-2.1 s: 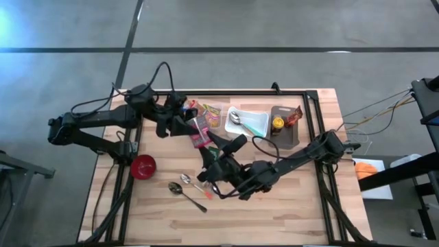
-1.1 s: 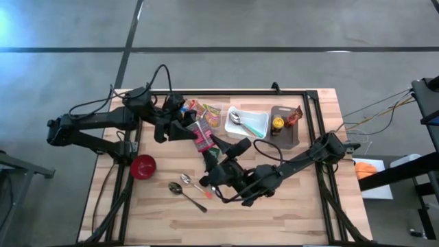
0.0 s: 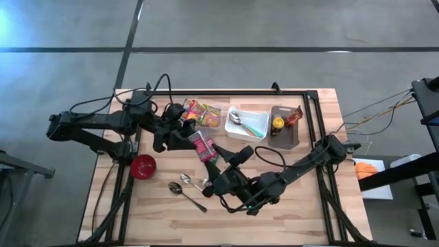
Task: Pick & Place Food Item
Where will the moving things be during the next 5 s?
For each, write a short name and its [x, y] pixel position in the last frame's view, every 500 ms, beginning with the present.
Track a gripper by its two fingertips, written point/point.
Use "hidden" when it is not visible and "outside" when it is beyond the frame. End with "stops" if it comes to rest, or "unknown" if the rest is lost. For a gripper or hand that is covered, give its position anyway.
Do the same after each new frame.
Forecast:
pink-lidded clear container: [204, 145] [210, 137] [216, 127] [236, 97] [245, 80] [243, 81] hidden [281, 95] [284, 104] [289, 115] [294, 126]
robot's left gripper: [204, 150]/[195, 157] [206, 145]/[199, 149] [204, 148]/[192, 157] [201, 158]/[192, 166] [191, 153]/[179, 162] [188, 152]/[175, 160] [188, 152]/[176, 161] [188, 155]/[178, 163] [187, 158]/[179, 166] [185, 160]/[179, 168] [185, 161]/[179, 168]
robot's right gripper: [205, 147]/[214, 138] [206, 147]/[216, 138] [213, 139]/[223, 130] [228, 111]/[241, 103] [252, 73]/[266, 66] [237, 91]/[244, 82] [269, 99]/[279, 96] [274, 103]/[283, 100] [291, 114]/[300, 112] [295, 127]/[304, 127] [290, 130]/[299, 130]

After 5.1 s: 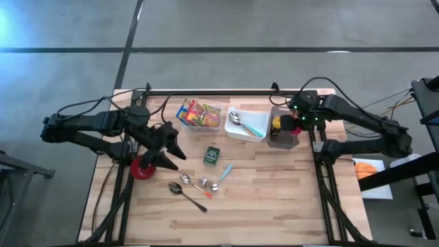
pink-lidded clear container: [295, 128] [293, 131] [290, 134] stops
robot's left gripper: [186, 159]/[178, 169] [189, 150]/[182, 165] [190, 146]/[184, 161] stops
robot's right gripper: [289, 130]/[297, 130] [287, 133]/[296, 133] [281, 136]/[289, 137] [283, 137]/[291, 138] [284, 140]/[295, 140] [281, 140]/[296, 140] [282, 141]/[296, 137] [271, 165]/[279, 152] [250, 179]/[250, 163] [229, 178]/[224, 162] [231, 180]/[226, 167]

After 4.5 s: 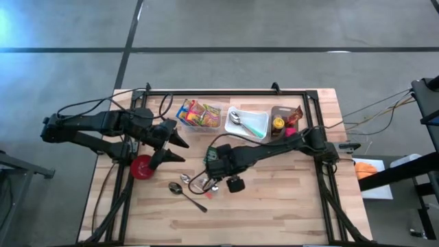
small glass spice jar: [206, 183] [206, 183] [205, 182] [193, 171] [183, 154] [179, 137] [176, 127] [173, 119] [172, 112] [171, 106] [169, 101]
robot's right gripper: [229, 178]/[224, 162] [231, 180]/[226, 167] [231, 176]/[229, 170] [232, 175]/[231, 173] [237, 173]/[237, 173] [234, 167]/[234, 167] [233, 172]/[233, 171] [229, 181]/[229, 170] [231, 187]/[228, 176] [230, 181]/[230, 180] [230, 175]/[230, 174]

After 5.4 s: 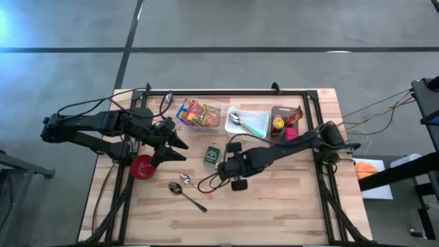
spoon with light blue handle: [228, 165] [237, 136] [243, 116] [244, 120] [246, 123] [245, 126] [244, 129] [243, 132] stops
robot's left gripper: [188, 148]/[186, 159] [188, 149]/[186, 159] [188, 149]/[186, 159] [188, 149]/[186, 159] [188, 149]/[186, 159] [188, 149]/[186, 159] [188, 149]/[186, 159] [188, 149]/[186, 159] [188, 149]/[186, 159] [192, 134]/[194, 144] [178, 103]/[186, 112]
robot's right gripper: [229, 167]/[229, 166] [237, 132]/[237, 131] [243, 112]/[243, 112] [243, 117]/[243, 116] [247, 123]/[247, 122] [245, 123]/[245, 123] [243, 127]/[244, 127] [242, 130]/[245, 125] [243, 131]/[247, 123] [244, 129]/[249, 121] [243, 141]/[248, 132]

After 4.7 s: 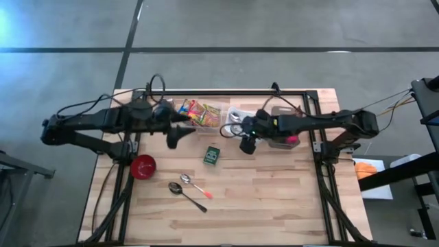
robot's left gripper: [192, 118]/[196, 129] [170, 95]/[180, 102] [161, 96]/[171, 103] [164, 97]/[170, 108] [170, 98]/[174, 109] [167, 99]/[170, 110] [166, 94]/[170, 105] [169, 97]/[173, 108] [175, 108]/[178, 118] [178, 107]/[182, 117] [164, 95]/[170, 106]
robot's right gripper: [242, 135]/[246, 126] [245, 143]/[250, 135] [245, 151]/[250, 142] [245, 154]/[249, 144] [245, 160]/[249, 150] [246, 164]/[249, 155] stops

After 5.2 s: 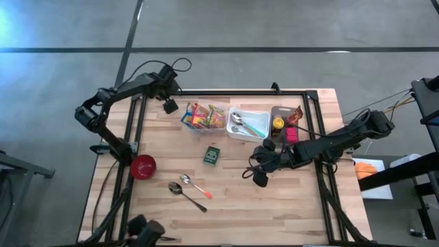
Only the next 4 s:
small glass spice jar: hidden hidden hidden hidden hidden hidden [187, 139] [189, 149] [189, 154]
robot's left gripper: [164, 94]/[170, 104] [167, 98]/[172, 108] [168, 103]/[171, 112] [167, 108]/[170, 113] [168, 106]/[173, 110] [173, 104]/[177, 108] [189, 129]/[190, 134] [192, 155]/[191, 161] [191, 156]/[190, 162]
robot's right gripper: [247, 168]/[250, 159] [246, 168]/[249, 159] [246, 170]/[250, 160] [247, 170]/[250, 160] [247, 170]/[249, 160] [237, 166]/[239, 155] [227, 165]/[229, 152] [217, 165]/[218, 156] [204, 164]/[204, 158]

